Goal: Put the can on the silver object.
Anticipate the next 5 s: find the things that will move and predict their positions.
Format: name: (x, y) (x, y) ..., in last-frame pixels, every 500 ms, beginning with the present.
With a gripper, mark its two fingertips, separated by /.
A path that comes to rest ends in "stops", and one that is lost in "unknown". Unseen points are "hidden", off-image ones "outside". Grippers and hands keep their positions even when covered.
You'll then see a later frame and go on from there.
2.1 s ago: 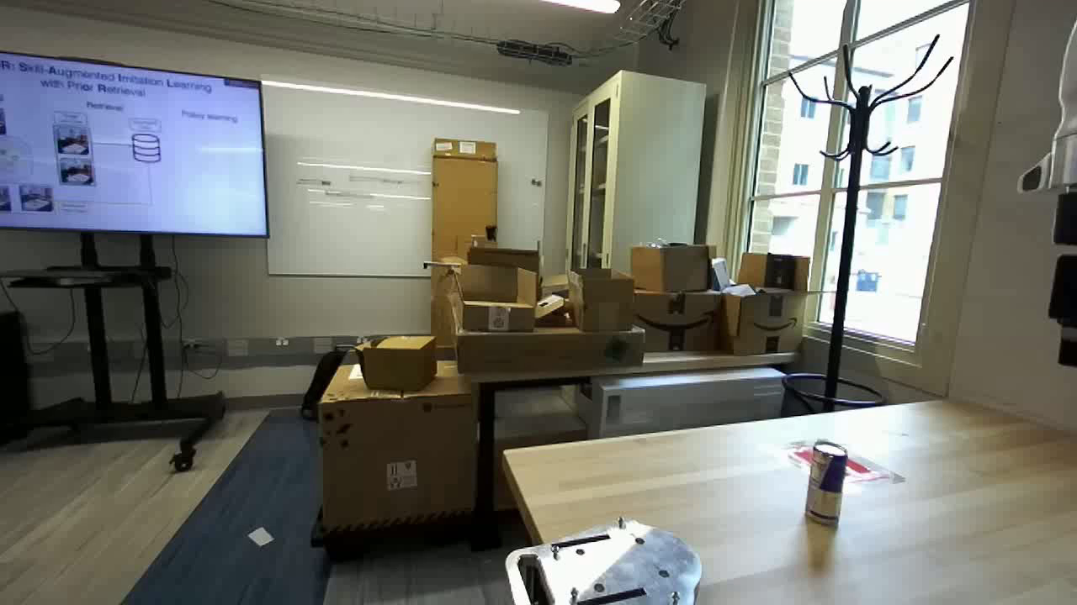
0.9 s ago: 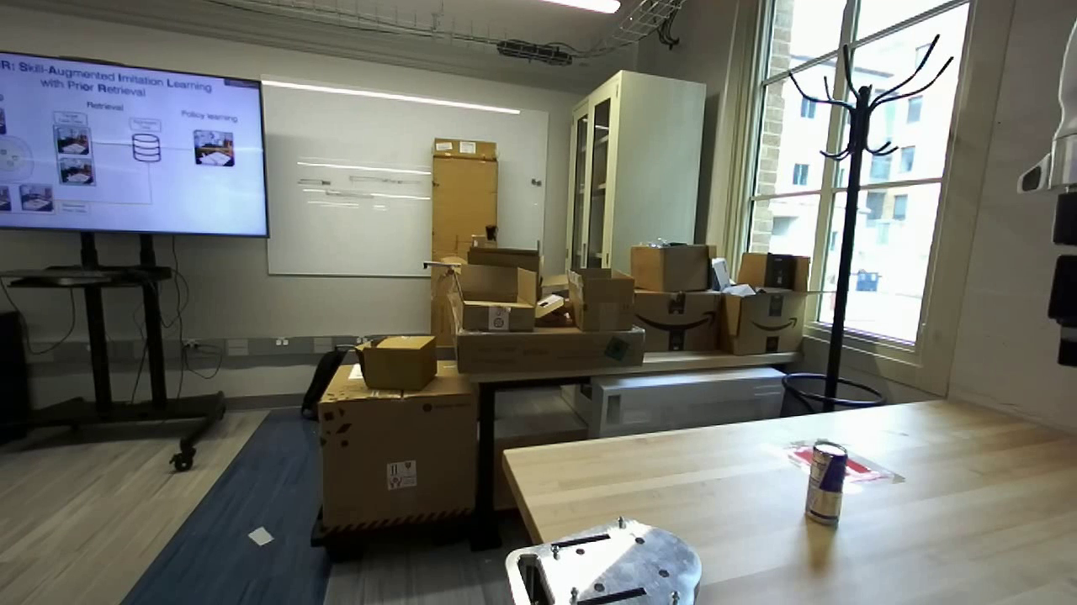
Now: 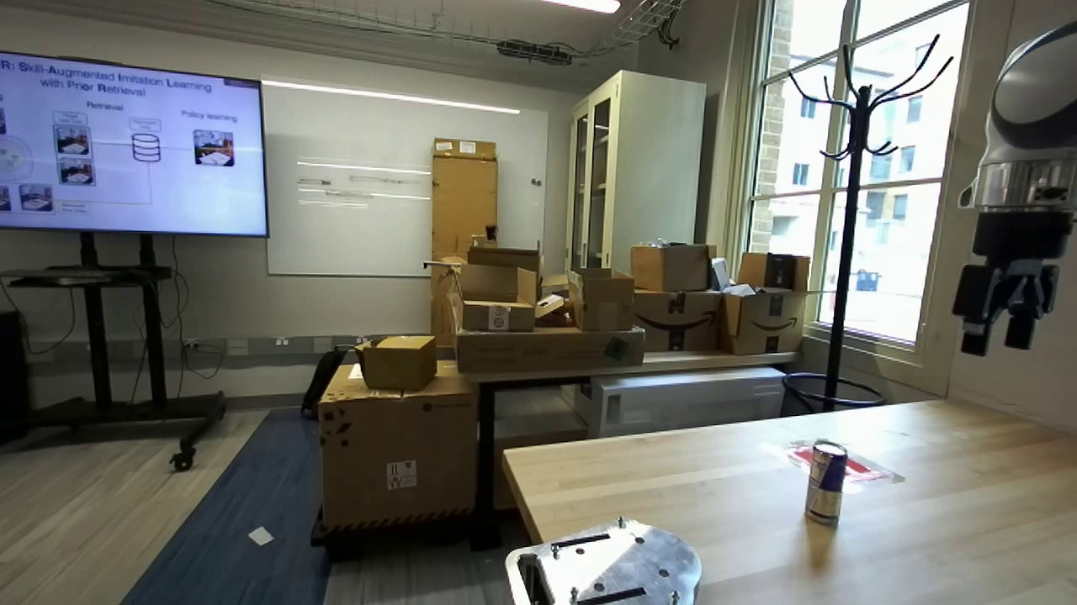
blue and silver drink can: (826, 482) (826, 482) (826, 482) (826, 482) (826, 482) (826, 482) (826, 482) (826, 482) (825, 484) (829, 479) (847, 449)
gripper: (1011, 347)/(976, 354) (932, 372)/(897, 378) (883, 396)/(850, 404) (866, 407)/(833, 414) (846, 425)/(814, 432) (848, 440)/(816, 446) (847, 450)/(814, 456) (847, 462)/(814, 468) (838, 471)/(818, 475) (840, 469)/(820, 472) (867, 437)/(847, 440)

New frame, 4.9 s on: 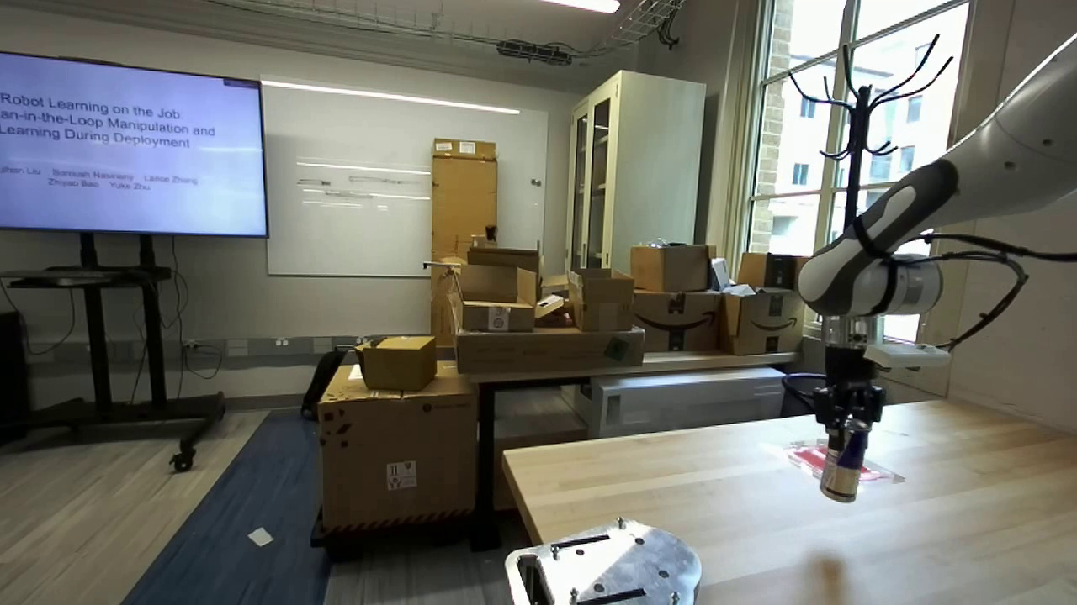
blue and silver drink can: (845, 459) (853, 423) (800, 392) (738, 391) (695, 409) (675, 446) (657, 480) (638, 502) (626, 515) stops
gripper: (859, 447)/(839, 451) (870, 411)/(851, 415) (815, 375)/(800, 382) (749, 370)/(737, 382) (701, 385)/(690, 398) (683, 427)/(672, 441) (663, 457)/(652, 474) (645, 477)/(635, 496) (633, 491)/(622, 509) (628, 493)/(617, 511) (636, 480)/(618, 508)

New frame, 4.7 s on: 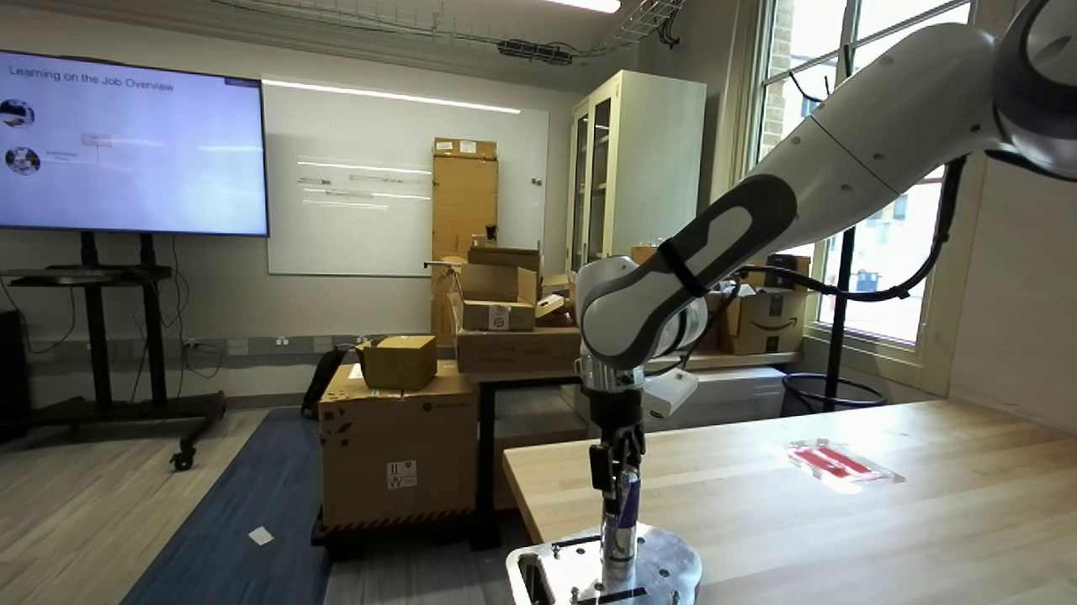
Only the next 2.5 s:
gripper: (631, 487)/(616, 511) (641, 464)/(622, 490) (665, 410)/(646, 432) (759, 386)/(735, 401) (841, 365)/(809, 373) (852, 359)/(820, 366)

